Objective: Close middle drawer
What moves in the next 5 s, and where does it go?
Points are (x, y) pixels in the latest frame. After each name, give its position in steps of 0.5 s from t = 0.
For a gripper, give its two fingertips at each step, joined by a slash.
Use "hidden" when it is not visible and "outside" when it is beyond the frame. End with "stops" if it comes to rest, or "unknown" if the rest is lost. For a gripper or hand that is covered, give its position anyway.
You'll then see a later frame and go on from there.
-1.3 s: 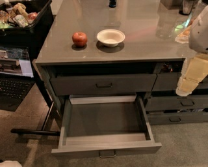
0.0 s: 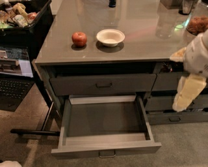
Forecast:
gray drawer with metal handle: (105, 126) (105, 126) (105, 126) (105, 126) (105, 126) (105, 126) (105, 126) (105, 126) (105, 125) (105, 124) (105, 119)
robot gripper: (171, 58)/(177, 109) (166, 86)/(171, 134) (161, 103)/(164, 149) (158, 113)/(160, 158) (155, 127)/(155, 159) (150, 145)/(150, 156) (147, 155)/(146, 159) (144, 159)/(143, 162) (140, 156)/(140, 159) (137, 152)/(137, 155) (135, 143)/(135, 153)

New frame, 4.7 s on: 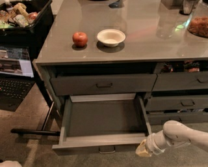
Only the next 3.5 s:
gray drawer with metal handle: (105, 123) (105, 117) (104, 112) (104, 107) (104, 103) (103, 99) stops
robot gripper: (136, 150)/(136, 153) (135, 140)/(135, 153) (133, 130)/(134, 153) (131, 122)/(132, 151) (128, 118)/(128, 144) (125, 115)/(125, 137) (123, 111)/(123, 135) (122, 108)/(123, 134)

